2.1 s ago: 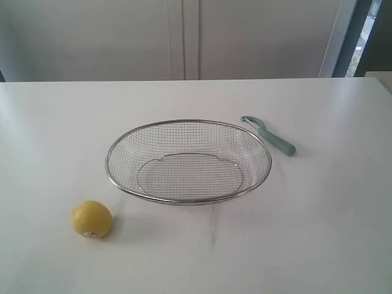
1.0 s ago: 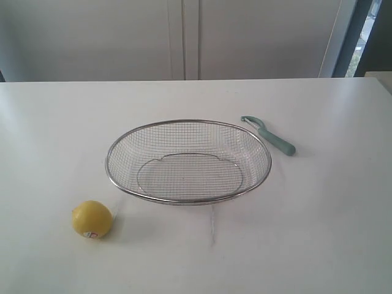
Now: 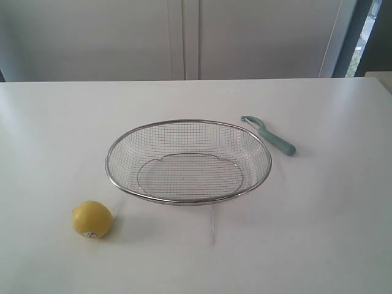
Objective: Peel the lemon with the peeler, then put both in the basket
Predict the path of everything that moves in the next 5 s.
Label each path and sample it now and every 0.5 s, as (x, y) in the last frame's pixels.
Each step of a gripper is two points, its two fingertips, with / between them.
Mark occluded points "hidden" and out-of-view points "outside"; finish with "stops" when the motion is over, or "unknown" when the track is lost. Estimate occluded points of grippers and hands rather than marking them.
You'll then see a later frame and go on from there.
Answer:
robot's right gripper: outside outside outside outside outside outside outside (391, 76)/(391, 76) (364, 85)/(364, 85) (342, 95)/(342, 95) (325, 94)/(325, 94)

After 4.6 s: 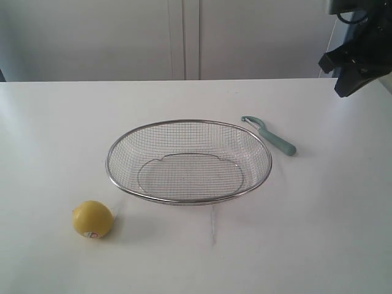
teal-handled peeler: (269, 135) (269, 135) (269, 135) (269, 135) (269, 135) (269, 135) (269, 135) (269, 135) (269, 135) (269, 136) (276, 128)
robot's right gripper: (339, 94)/(339, 94) (322, 96)/(322, 96) (302, 114)/(302, 114) (283, 125)/(290, 119) (277, 133)/(293, 119) (274, 143)/(290, 130) (266, 150)/(282, 136) (271, 150)/(287, 136) (271, 154)/(287, 141) (273, 155)/(286, 144) (287, 157)/(296, 150)

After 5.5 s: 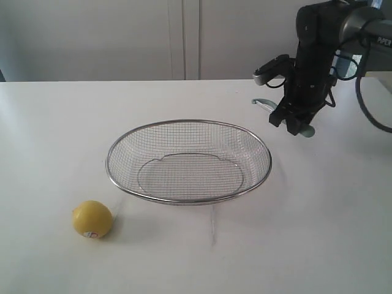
teal-handled peeler: (284, 117) (283, 82) (293, 61) (301, 71) (302, 93) (303, 114) (304, 123) stops
robot's right gripper: (292, 136)/(302, 129) (290, 105)/(301, 99) (294, 87)/(307, 81) (312, 80)/(326, 73) (318, 104)/(334, 98) (310, 152)/(324, 144) (307, 153)/(321, 146) stops

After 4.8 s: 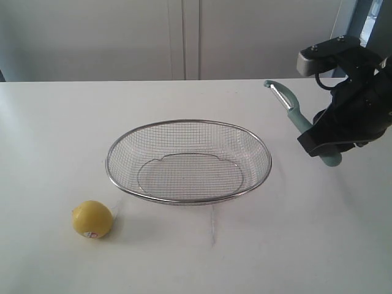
robot's left gripper: outside outside outside outside outside outside outside outside (8, 170)/(10, 172) (40, 177)/(42, 179) (73, 191)/(75, 193)

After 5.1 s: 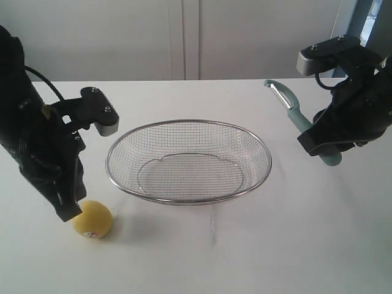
yellow lemon: (92, 219) (92, 219) (92, 219) (92, 219) (93, 219) (93, 220) (93, 221) (83, 232) (78, 222) (101, 176) (105, 162)
robot's left gripper: (77, 196)/(78, 198) (79, 181)/(87, 233) (93, 191)/(87, 245) (95, 199)/(87, 253) (97, 197)/(89, 249) (99, 204)/(92, 255) (100, 208)/(94, 247) (89, 220)/(81, 257) (81, 213)/(78, 250) (101, 168)/(110, 205) (112, 145)/(120, 191)

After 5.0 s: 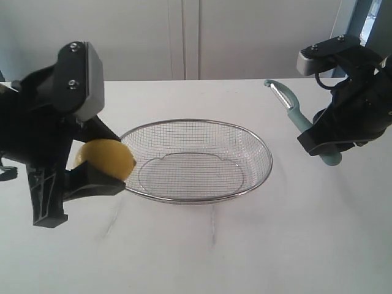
teal-handled peeler: (303, 123) (303, 123) (303, 123) (302, 120) (294, 110) (271, 132) (231, 152) (187, 168) (160, 177) (159, 173) (157, 168)
yellow lemon: (105, 162) (86, 133) (91, 125) (98, 120) (121, 116) (138, 125) (142, 131) (143, 134) (143, 134) (140, 128) (137, 123)
robot's left gripper: (112, 145)/(120, 191) (89, 113)/(110, 155) (93, 107)/(117, 146) (94, 99)/(121, 132) (119, 99)/(149, 130) (138, 116)/(164, 145) (141, 122)/(167, 152) (143, 125)/(168, 155) (143, 125)/(168, 156) (139, 119)/(163, 150) (135, 111)/(161, 142)
robot's right gripper: (307, 151)/(321, 144) (307, 151)/(321, 144) (307, 151)/(321, 144) (307, 151)/(321, 144) (299, 139)/(313, 133) (273, 150)/(287, 148) (220, 174)/(230, 176) (180, 203)/(190, 206) (157, 199)/(166, 203) (155, 196)/(164, 200) (153, 191)/(162, 196)

